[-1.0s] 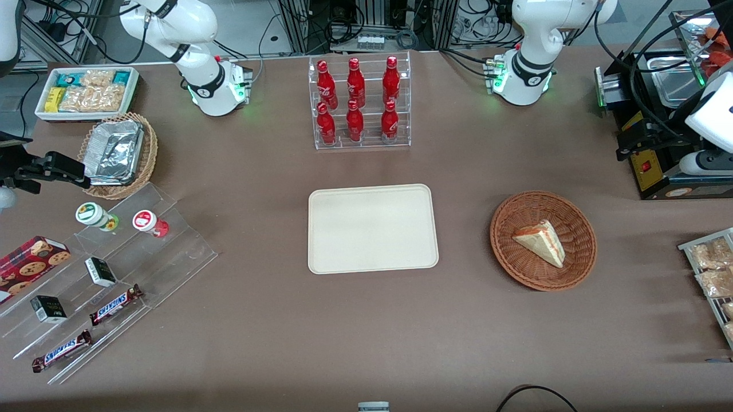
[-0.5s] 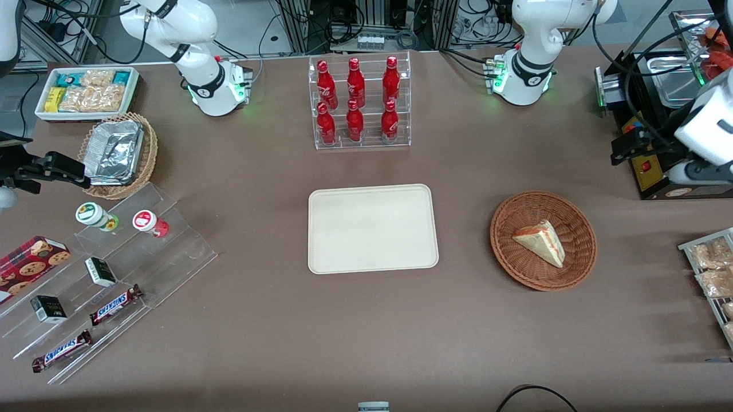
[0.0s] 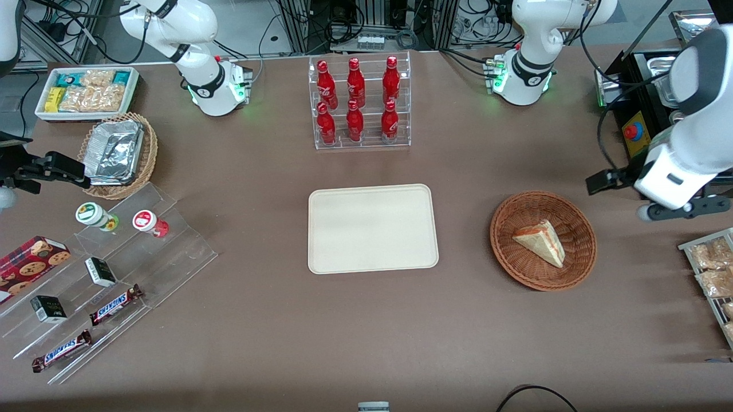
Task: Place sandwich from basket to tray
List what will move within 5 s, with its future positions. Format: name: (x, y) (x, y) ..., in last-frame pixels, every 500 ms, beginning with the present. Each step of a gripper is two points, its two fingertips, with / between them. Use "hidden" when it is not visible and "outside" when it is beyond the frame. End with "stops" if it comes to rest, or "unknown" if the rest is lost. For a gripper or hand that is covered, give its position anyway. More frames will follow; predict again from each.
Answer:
triangular sandwich: (542, 243) (542, 243) (542, 243) (542, 243) (542, 243) (542, 243) (542, 243) (538, 241) (496, 236) (437, 228) (395, 218)
gripper: (591, 191)/(633, 184) (566, 215)/(599, 199) (553, 229)/(577, 208) (541, 237)/(563, 217) (538, 237)/(560, 217) (537, 241)/(556, 222) (541, 238)/(547, 232) (539, 233)/(543, 229) (501, 225)/(506, 222) (430, 212)/(435, 210) (387, 202)/(392, 201)

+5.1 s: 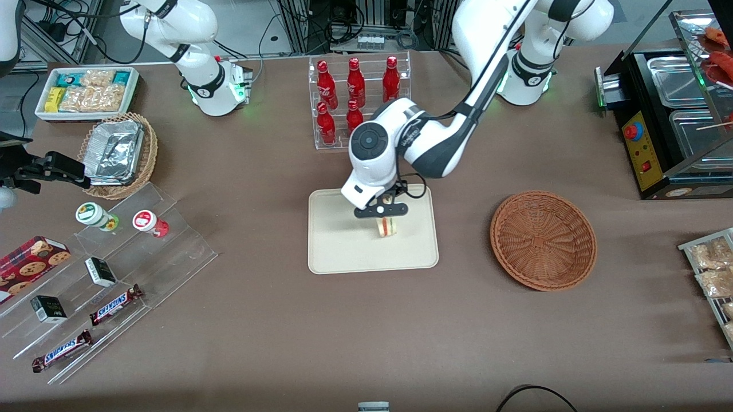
triangular sandwich: (385, 215) (374, 222) stops
gripper: (382, 200)/(387, 199) (371, 210)/(376, 210) (370, 214)/(376, 214) (357, 215)/(386, 214) (378, 213)/(412, 205) (436, 215)/(473, 198) (518, 200)/(555, 180) (591, 180)/(630, 162) (629, 168)/(668, 151) (620, 161)/(661, 147) (624, 159)/(666, 147)

